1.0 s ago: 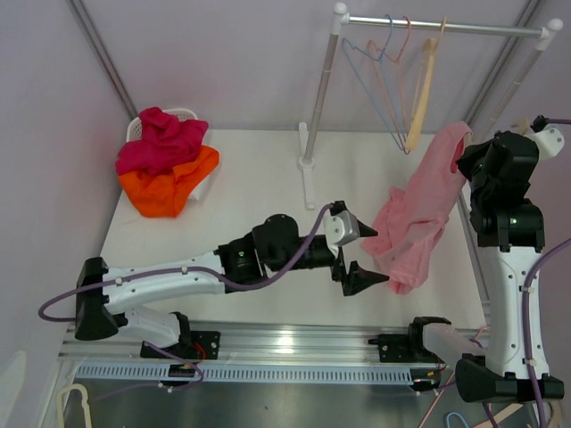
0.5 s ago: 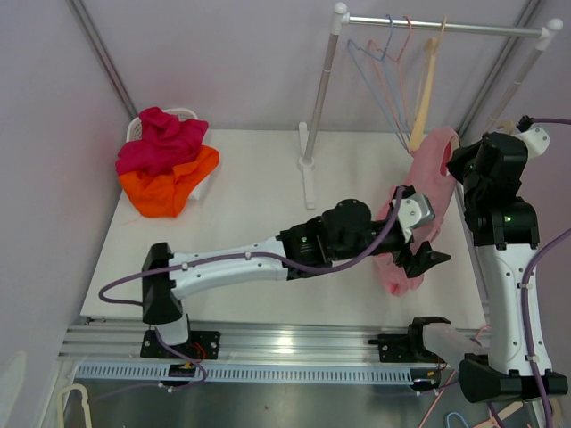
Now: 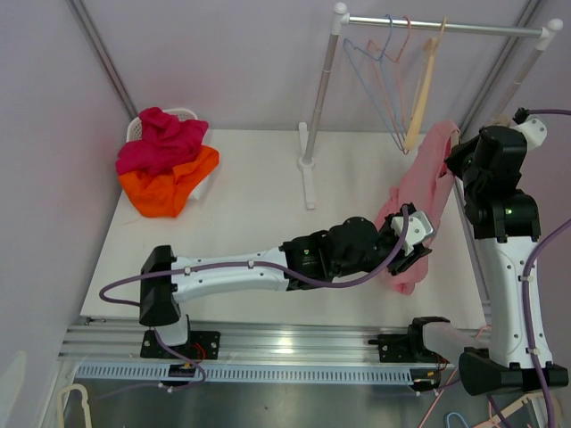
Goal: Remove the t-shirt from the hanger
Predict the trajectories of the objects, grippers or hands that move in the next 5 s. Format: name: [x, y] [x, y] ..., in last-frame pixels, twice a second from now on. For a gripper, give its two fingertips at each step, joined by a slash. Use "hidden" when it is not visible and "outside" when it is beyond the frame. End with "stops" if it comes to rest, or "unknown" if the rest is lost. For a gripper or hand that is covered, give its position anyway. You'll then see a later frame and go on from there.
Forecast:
pink t-shirt: [414, 212] [414, 202] [414, 195] [406, 209] [392, 230] [381, 209] [341, 182] [284, 201] [286, 181] [297, 206] [264, 149]
beige hanger: [442, 178] [444, 166] [447, 157] [445, 159] [442, 176] [443, 191] [433, 187] [413, 211] [438, 195] [448, 160] [455, 111]
robot's left gripper: [424, 237]/[431, 251] [415, 237]/[430, 267] [410, 254]/[414, 261] [395, 278]/[395, 278] [368, 318]/[368, 318] [346, 217]/[346, 217] [283, 120]/[283, 120] [262, 140]/[262, 140] [284, 91]/[284, 91] [327, 150]/[327, 150] [208, 40]/[208, 40]
robot's right gripper: [459, 148]/[459, 148] [457, 143]/[457, 143] [463, 130]/[463, 130] [456, 122]/[456, 122] [439, 142]/[439, 142] [476, 152]/[476, 152] [431, 154]/[431, 154] [415, 164]/[415, 164] [457, 156]/[457, 156] [470, 129]/[470, 129] [480, 80]/[480, 80]

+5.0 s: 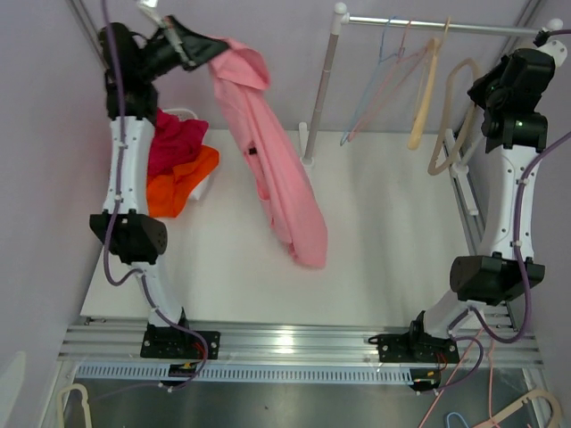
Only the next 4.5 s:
pink t-shirt: [275, 155] [187, 117] [179, 128] [181, 137] stops
beige hanger: [455, 114] [454, 85] [449, 80] [444, 85] [444, 86] [439, 88] [452, 88] [454, 84] [452, 82] [448, 81]
robot's left gripper: [226, 44]/[226, 44] [93, 1]/[93, 1] [144, 76]/[144, 76] [159, 140]/[167, 129] [150, 141]/[165, 119] [148, 139]/[164, 116] [142, 132]/[160, 109] [139, 134]/[160, 111] [147, 189]/[178, 188] [168, 228]/[197, 231]
robot's right gripper: [480, 83]/[480, 83] [464, 45]/[464, 45] [453, 40]/[453, 40] [444, 57]/[444, 57] [447, 58]/[447, 58] [440, 64]/[448, 70] [448, 81]/[462, 93] [468, 84]/[493, 101] [465, 166]/[505, 173] [445, 220]/[484, 225]

